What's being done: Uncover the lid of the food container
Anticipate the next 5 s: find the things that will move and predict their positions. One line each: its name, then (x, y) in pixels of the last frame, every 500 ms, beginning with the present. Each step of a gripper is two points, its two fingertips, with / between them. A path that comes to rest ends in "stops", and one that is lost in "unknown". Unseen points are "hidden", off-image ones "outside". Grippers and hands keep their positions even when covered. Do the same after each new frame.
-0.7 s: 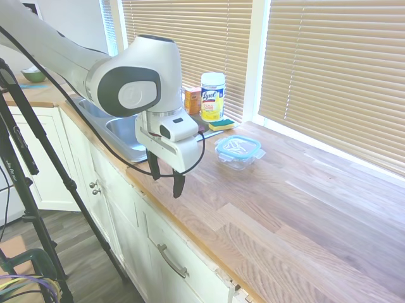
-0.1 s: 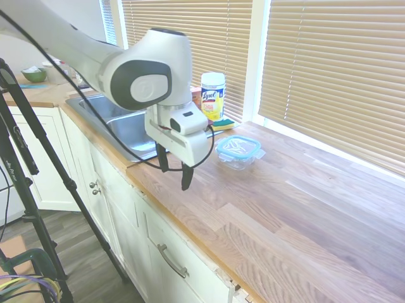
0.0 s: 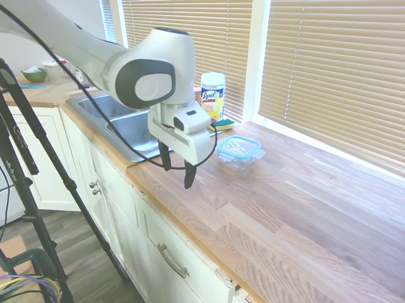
gripper: (191, 182)/(174, 167) (217, 165)/(201, 149) (240, 158)/(225, 138) (245, 161)/(230, 140) (255, 168)/(242, 146) (263, 165)/(250, 144) (264, 161)/(253, 140) (264, 161)/(254, 140) (266, 162)/(256, 141) (260, 157)/(255, 146) (257, 151)/(256, 150)

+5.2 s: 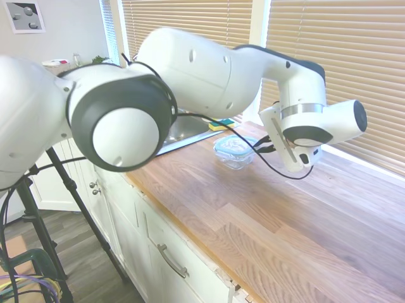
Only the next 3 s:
clear lid with blue rim: (235, 146) (228, 139) (211, 132) (191, 137) (180, 145) (181, 157) (182, 170)
gripper: (255, 147)/(255, 147) (244, 133)/(244, 133) (213, 114)/(213, 114) (195, 116)/(195, 116) (175, 121)/(175, 121) (156, 150)/(156, 150) (151, 163)/(151, 163)

